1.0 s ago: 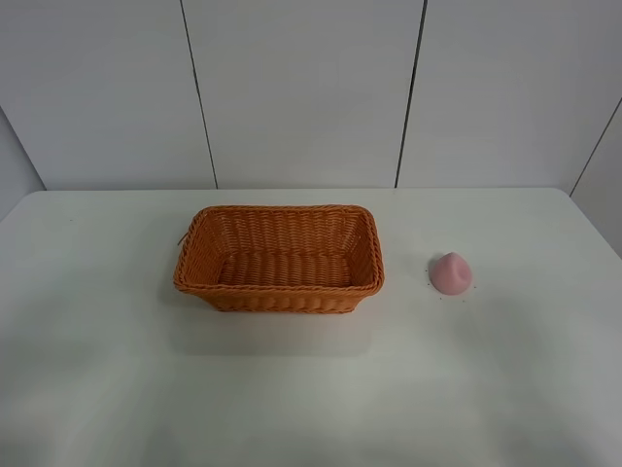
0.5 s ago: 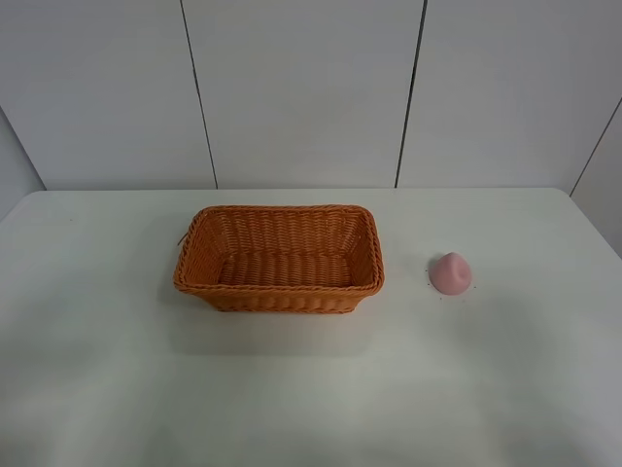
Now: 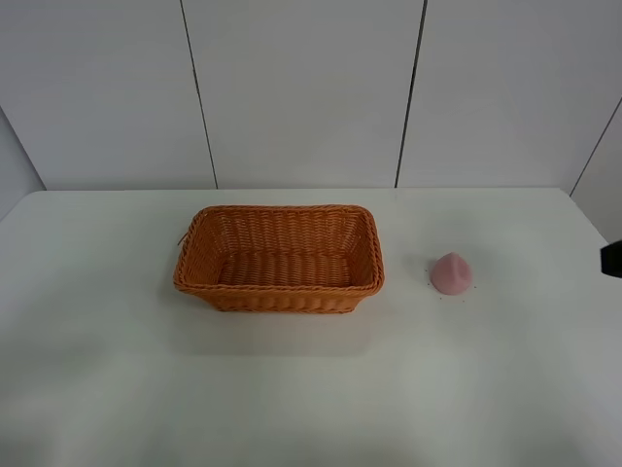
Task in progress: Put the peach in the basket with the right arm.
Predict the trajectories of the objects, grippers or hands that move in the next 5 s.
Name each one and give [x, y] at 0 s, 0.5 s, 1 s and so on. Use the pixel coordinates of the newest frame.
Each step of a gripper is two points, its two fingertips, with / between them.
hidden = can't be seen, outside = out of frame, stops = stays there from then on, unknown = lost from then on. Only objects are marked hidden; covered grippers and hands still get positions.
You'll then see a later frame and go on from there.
pink peach: [451, 273] [451, 273] [451, 273] [451, 273] [452, 273] [455, 255] [463, 191] [440, 160] [354, 169] [287, 209] [283, 255]
black gripper: outside [483, 235]/[556, 233] [445, 250]/[506, 247] [430, 272]/[487, 267] [434, 280]/[470, 278] [448, 260]/[453, 263] [457, 198]/[461, 202] [435, 167]/[438, 170] [348, 175]/[352, 178] [283, 216]/[287, 218] [279, 261]/[284, 264]

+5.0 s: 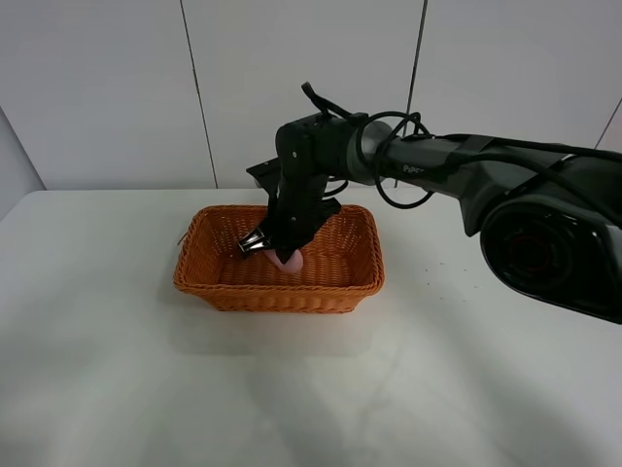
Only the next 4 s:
pink peach: [283, 255] [282, 273] stops
black gripper: [279, 261]/[284, 264] [263, 272]/[314, 247] [244, 196]/[304, 172] [313, 173]/[371, 158] [400, 153]/[459, 147] [447, 150]/[509, 149] outside outside outside

